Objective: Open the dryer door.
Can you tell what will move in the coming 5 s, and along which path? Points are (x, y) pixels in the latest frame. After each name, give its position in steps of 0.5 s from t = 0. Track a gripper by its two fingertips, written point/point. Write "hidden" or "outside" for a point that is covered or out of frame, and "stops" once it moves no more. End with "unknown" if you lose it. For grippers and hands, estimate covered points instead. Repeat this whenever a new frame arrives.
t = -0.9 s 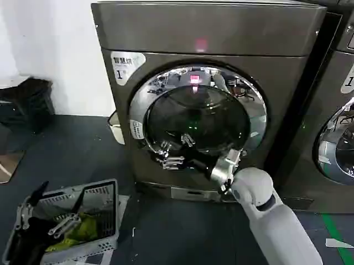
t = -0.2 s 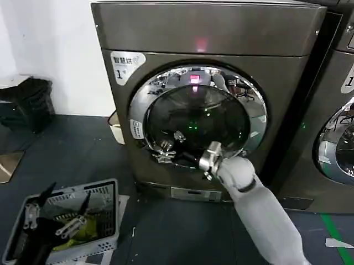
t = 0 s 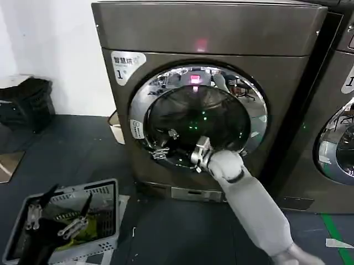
round glass dryer door: (198, 118) (198, 118) (198, 118) (196, 122) (197, 138) (200, 151) (216, 162) (247, 173) (278, 184) (302, 184) (321, 177)
left gripper: (58, 184)/(91, 193) (58, 185)/(92, 193) (53, 177)/(87, 189) (52, 167)/(86, 174) (59, 152)/(87, 157) (85, 142)/(106, 149) (136, 144)/(150, 155) (176, 150)/(190, 165) (216, 155)/(230, 175) (248, 155)/(263, 178) (274, 151)/(290, 176)
right gripper: (141, 146)/(157, 130) (135, 148)/(147, 130) (132, 147)/(145, 130) (134, 168)/(143, 147) (159, 199)/(157, 172) (191, 216)/(184, 187) (216, 213)/(213, 187) outside outside outside outside

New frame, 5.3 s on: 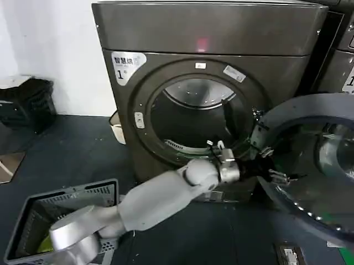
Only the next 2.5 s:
round glass dryer door: (333, 172) (339, 165) (342, 160) stops
left gripper: (290, 148)/(307, 176) (264, 147)/(278, 172) (228, 148)/(238, 170) (152, 158)/(155, 182) (90, 176)/(90, 201) (68, 185)/(61, 210)

